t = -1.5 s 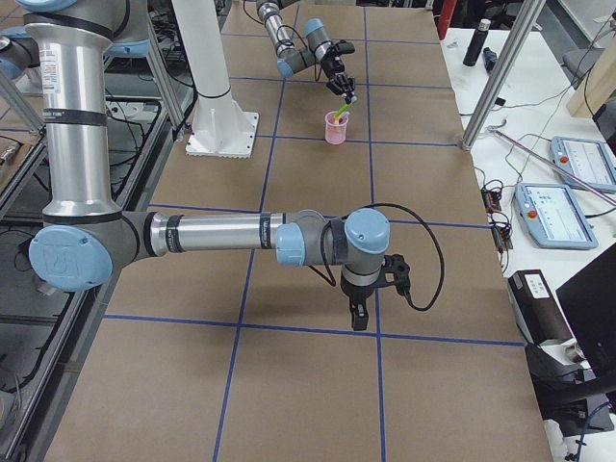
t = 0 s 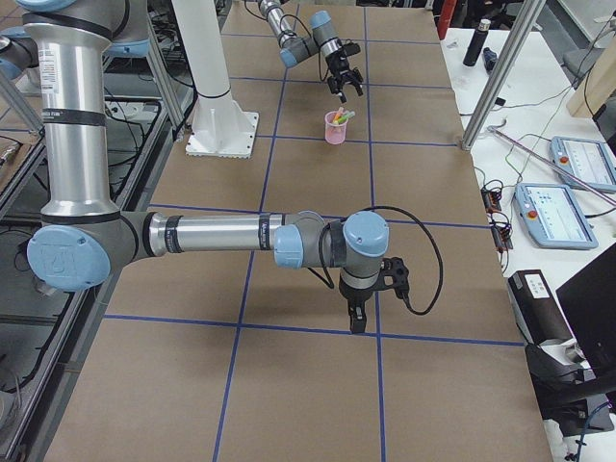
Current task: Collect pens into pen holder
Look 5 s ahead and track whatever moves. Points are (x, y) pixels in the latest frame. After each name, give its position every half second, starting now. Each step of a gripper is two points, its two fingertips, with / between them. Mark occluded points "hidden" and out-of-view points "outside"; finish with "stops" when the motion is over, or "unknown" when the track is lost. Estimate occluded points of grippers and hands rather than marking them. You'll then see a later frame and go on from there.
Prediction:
robot's left gripper: (361, 98)/(345, 104) (370, 73)/(357, 82) (375, 34)/(364, 43) outside/(359, 7) outside/(349, 0) outside outside stops
robot's right gripper: (350, 294)/(355, 328) (348, 300)/(351, 334) (345, 309)/(346, 344) stops

